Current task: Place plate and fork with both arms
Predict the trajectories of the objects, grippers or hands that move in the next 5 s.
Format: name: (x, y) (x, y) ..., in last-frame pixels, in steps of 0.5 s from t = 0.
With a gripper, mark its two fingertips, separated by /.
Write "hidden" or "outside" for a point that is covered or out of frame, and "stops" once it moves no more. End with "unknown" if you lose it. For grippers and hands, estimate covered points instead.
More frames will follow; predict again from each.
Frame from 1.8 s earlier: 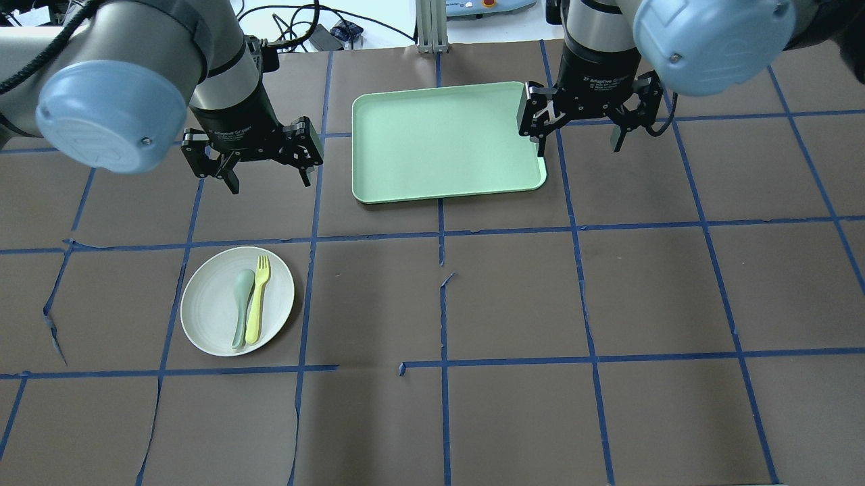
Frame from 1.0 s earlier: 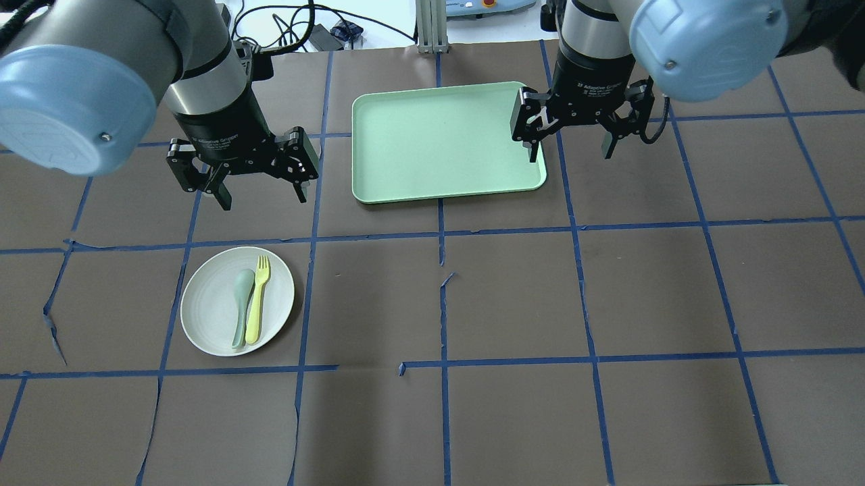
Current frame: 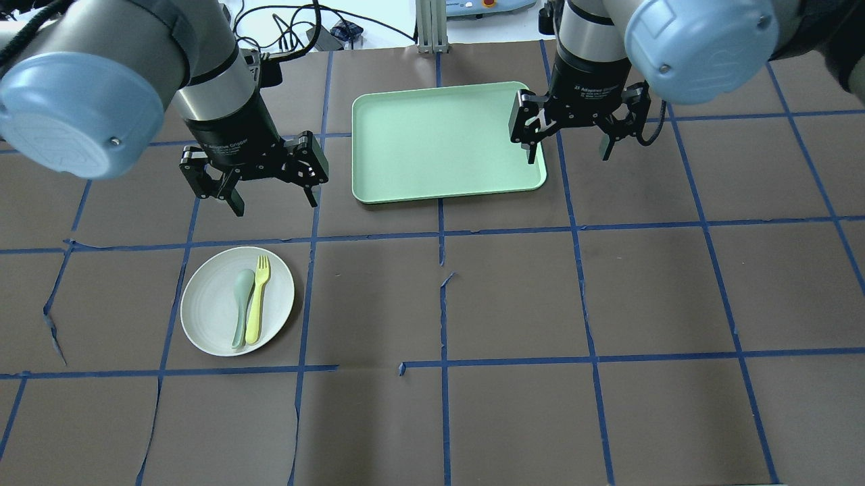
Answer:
robot's left gripper: (246, 212)/(313, 203) (247, 212)/(314, 203) (248, 213)/(314, 204) (248, 210)/(314, 201) (249, 209)/(314, 200) (251, 203)/(314, 194) (201, 210)/(262, 200) (157, 246)/(213, 236) (153, 278)/(201, 272) (165, 295)/(204, 291) (176, 302)/(208, 299)

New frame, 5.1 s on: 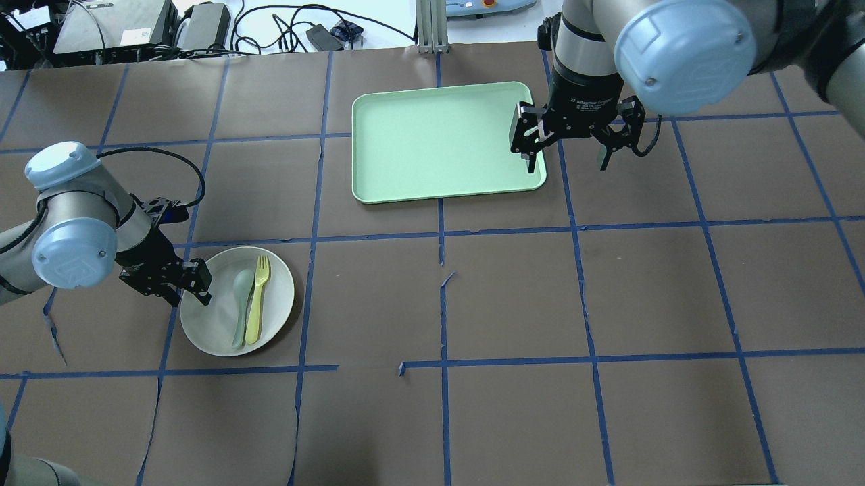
white round plate: (238, 301) (237, 300) (234, 290) (239, 247) (289, 186) (375, 135) (425, 127) (440, 136) stops
yellow plastic fork: (257, 300) (256, 298) (255, 289) (264, 247) (312, 186) (392, 135) (440, 128) (454, 138) stops
pale green spoon: (242, 305) (242, 304) (240, 294) (249, 253) (297, 193) (380, 143) (428, 136) (441, 145) stops
robot's left gripper: (178, 303)/(208, 301) (186, 301)/(202, 301) (187, 288)/(191, 288) (186, 246)/(188, 246) (237, 193)/(239, 192) (333, 141)/(335, 140) (378, 135)/(379, 134) (394, 145)/(396, 144) (385, 137)/(401, 132) (306, 130)/(352, 126) (240, 146)/(298, 145)
robot's right gripper: (533, 168)/(598, 165) (533, 167)/(598, 164) (533, 163)/(598, 160) (534, 161)/(598, 158) (535, 161)/(599, 158) (535, 163)/(600, 159) (536, 163)/(600, 159) (536, 162)/(600, 159) (534, 156)/(598, 154) (519, 134)/(579, 133) (499, 116)/(550, 119)

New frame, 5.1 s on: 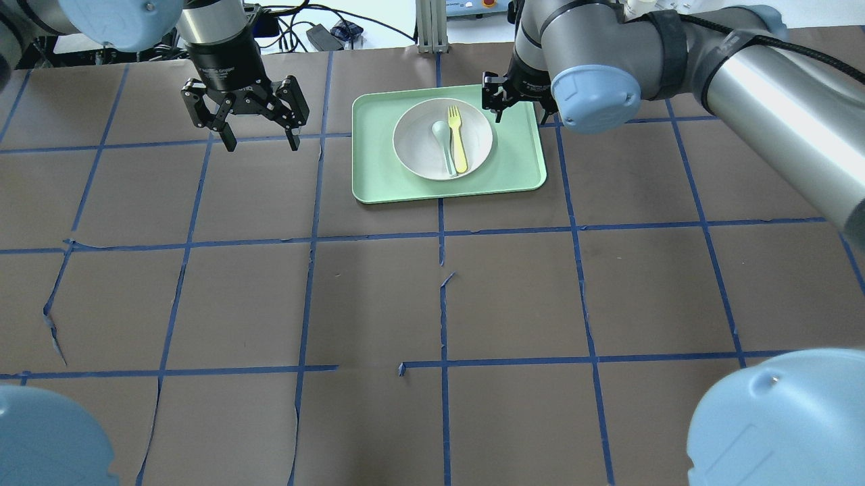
robot's left gripper: (236, 149)/(295, 148) (232, 162)/(292, 161) (234, 172)/(294, 170) (236, 180)/(295, 178) stops
robot's right gripper: (497, 116)/(543, 119) (472, 112)/(497, 114) (464, 127)/(490, 127) (459, 140)/(481, 139) (458, 149)/(475, 148) (455, 152)/(473, 150) (453, 150)/(472, 149) (453, 145)/(473, 143) (455, 147)/(474, 145) (457, 147)/(470, 146) (461, 144)/(465, 144)

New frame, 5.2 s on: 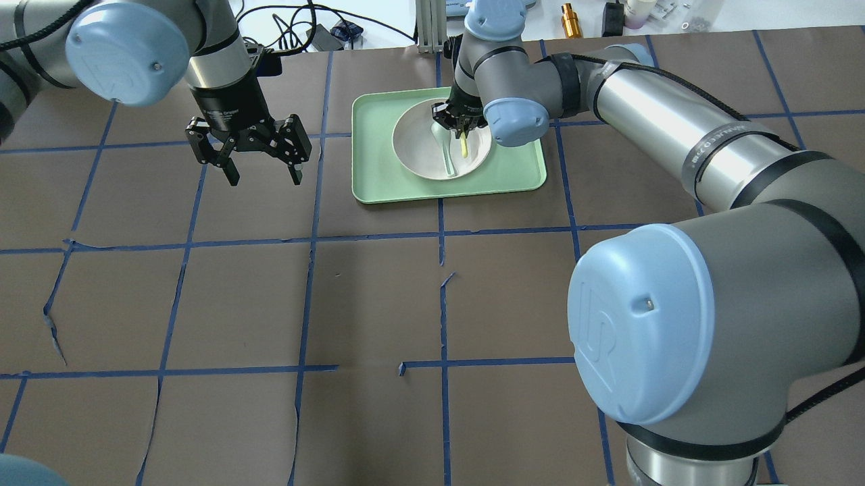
yellow plastic fork: (462, 123) (481, 120) (500, 117) (498, 124) (490, 134) stops
robot's left gripper: (239, 183)/(297, 182) (237, 180)/(296, 179) (237, 180)/(295, 178) (237, 181)/(295, 179) (237, 181)/(295, 179) (237, 180)/(295, 178) (241, 170)/(300, 165) (238, 155)/(299, 149) (228, 142)/(291, 136) stops
robot's right gripper: (461, 132)/(465, 132) (489, 106)/(494, 106) (502, 124)/(506, 124) (499, 135)/(504, 135) (492, 127)/(526, 128) (518, 113)/(563, 110) (554, 101)/(610, 94) (560, 112)/(627, 106) (544, 131)/(611, 125) (555, 128)/(623, 123) (554, 129)/(622, 124)

